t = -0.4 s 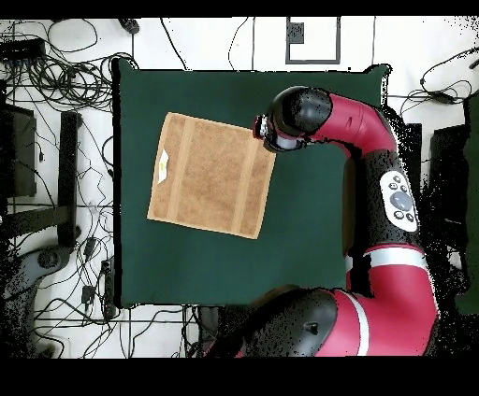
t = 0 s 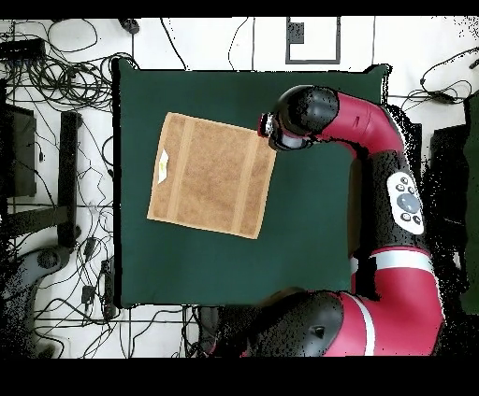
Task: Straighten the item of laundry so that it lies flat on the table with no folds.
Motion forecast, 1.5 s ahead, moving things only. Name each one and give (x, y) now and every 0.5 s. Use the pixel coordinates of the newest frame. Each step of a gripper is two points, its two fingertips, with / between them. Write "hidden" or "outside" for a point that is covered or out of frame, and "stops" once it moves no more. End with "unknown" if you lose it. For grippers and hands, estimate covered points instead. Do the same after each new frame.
gripper: (275, 135)/(275, 135) (277, 132)/(277, 132) (269, 130)/(284, 133) (270, 129)/(285, 133)

